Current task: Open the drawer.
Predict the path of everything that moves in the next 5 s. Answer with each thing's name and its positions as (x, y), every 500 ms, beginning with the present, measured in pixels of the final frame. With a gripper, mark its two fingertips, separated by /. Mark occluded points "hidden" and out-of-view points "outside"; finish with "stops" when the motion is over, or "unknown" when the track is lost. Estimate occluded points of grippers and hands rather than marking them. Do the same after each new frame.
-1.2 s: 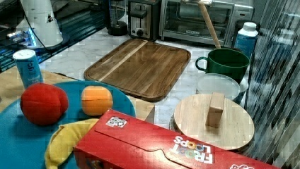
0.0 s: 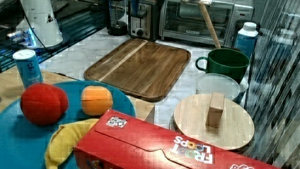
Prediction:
wooden drawer with black handle: (86, 104) (86, 104) (86, 104) (86, 104) (86, 104) (86, 104) (86, 104) (86, 104) (86, 104) (87, 102) (93, 95)
robot gripper: (135, 14)/(157, 4) (122, 26)/(146, 17) (110, 37)/(136, 30) (101, 50)/(127, 43) (104, 65)/(126, 56) (98, 76)/(119, 67) (89, 84)/(110, 76) (85, 89)/(107, 82) (83, 92)/(105, 85) (87, 91)/(108, 84) (102, 85)/(121, 79)

